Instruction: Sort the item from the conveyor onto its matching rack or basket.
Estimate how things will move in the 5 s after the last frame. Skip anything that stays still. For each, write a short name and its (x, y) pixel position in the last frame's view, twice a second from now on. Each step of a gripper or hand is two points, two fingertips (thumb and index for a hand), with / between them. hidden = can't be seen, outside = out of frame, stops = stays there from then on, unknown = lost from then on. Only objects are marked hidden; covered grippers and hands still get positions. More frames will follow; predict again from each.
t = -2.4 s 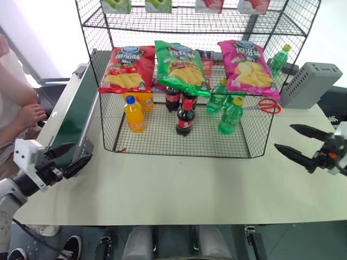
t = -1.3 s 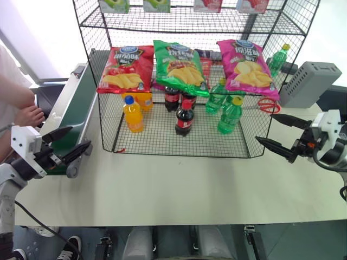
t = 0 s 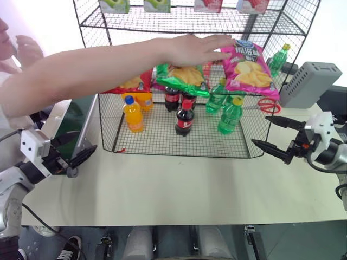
pink chip bag: (247, 68) (215, 70) (174, 72) (72, 55) (32, 44) (80, 32) (95, 61) (88, 74) (78, 91) (68, 109) (56, 135)
left gripper: (80, 131)/(98, 145) (80, 130)/(98, 144) (81, 130)/(98, 144) (81, 129)/(98, 144) (82, 132)/(99, 146) (81, 134)/(99, 147) (80, 135)/(98, 148) (76, 138)/(94, 150) (41, 156)/(62, 172) (9, 174)/(33, 193) (14, 170)/(35, 188)
right gripper: (265, 118)/(251, 140) (264, 118)/(250, 140) (262, 118)/(249, 140) (260, 116)/(247, 139) (253, 116)/(242, 140) (245, 116)/(236, 141) (242, 118)/(233, 142) (232, 120)/(224, 145) (204, 131)/(201, 158) (180, 138)/(181, 167) (178, 143)/(179, 172)
hand on the left: (16, 46)/(16, 36) (16, 46)/(16, 35) (17, 46)/(16, 36) (22, 51)/(30, 45) (17, 50)/(30, 44) (4, 41)/(12, 25) (4, 42)/(12, 26) (19, 93)/(31, 91) (22, 104)/(34, 102) (24, 113)/(37, 111) (21, 114)/(33, 113)
hand on the right: (220, 47)/(233, 36) (198, 52)/(209, 35) (169, 59)/(177, 32) (69, 43)/(72, 20) (28, 25)/(30, 10) (69, 32)/(71, 21) (79, 56)/(89, 53) (29, 94)/(37, 101) (31, 104)/(38, 108) (33, 111)/(40, 114) (30, 113)/(37, 115)

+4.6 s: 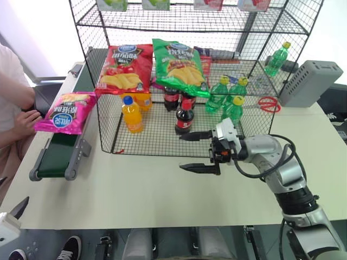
pink chip bag: (66, 113) (53, 140) (46, 161) (49, 151) (51, 142) (101, 165) (140, 131) (164, 135) (175, 147) (195, 126) (225, 89)
left gripper: (7, 177)/(29, 196) (16, 168)/(36, 186) (27, 162)/(43, 187) (44, 165)/(43, 168) (39, 147)/(38, 151) (85, 170)/(82, 171) (118, 136)/(115, 139) (139, 140)/(136, 142) (148, 146)/(144, 147) (130, 141)/(130, 147) (128, 130)/(133, 143)
right gripper: (179, 138)/(179, 166) (178, 144)/(178, 173) (179, 141)/(179, 170) (181, 140)/(180, 169) (183, 138)/(182, 166) (201, 135)/(200, 155) (209, 151)/(216, 154) (212, 164)/(213, 152) (198, 173)/(202, 169) (209, 153)/(211, 155) (234, 120)/(234, 122)
hand on the left: (24, 113)/(37, 111) (20, 115)/(31, 113) (19, 115)/(31, 114) (19, 115)/(31, 114) (19, 115)/(31, 114) (26, 113)/(38, 112) (30, 110)/(41, 109) stops
hand on the right: (34, 111)/(40, 114) (29, 113)/(36, 116) (28, 114)/(34, 116) (28, 114)/(35, 116) (28, 114)/(34, 116) (35, 112)/(41, 114) (39, 109)/(45, 112) stops

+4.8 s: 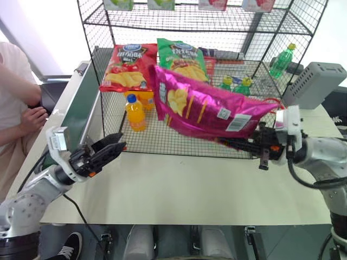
pink chip bag: (209, 106) (248, 63) (244, 64) (241, 65) (239, 64) (236, 65) (232, 66) (229, 69) (230, 67) (231, 66) (233, 64)
left gripper: (123, 133)/(126, 143) (136, 126)/(144, 143) (136, 123)/(146, 142) (137, 119)/(149, 141) (138, 116)/(152, 140) (138, 117)/(152, 141) stops
right gripper: (217, 138)/(219, 141) (260, 92)/(258, 94) (260, 86)/(257, 89) (260, 80)/(256, 83) (262, 73)/(258, 76) (259, 71)/(250, 82) (257, 69)/(241, 88) (254, 70)/(235, 95) (246, 78)/(235, 94) (238, 87)/(234, 94) (244, 81)/(240, 90)
hand on the left: (31, 109)/(42, 108) (31, 109)/(42, 108) (29, 110)/(40, 109) (27, 111)/(38, 110) (25, 112)/(37, 110) stops
hand on the right: (40, 108)/(46, 110) (40, 108)/(46, 110) (38, 109)/(44, 111) (36, 110)/(42, 112) (34, 110)/(40, 113) stops

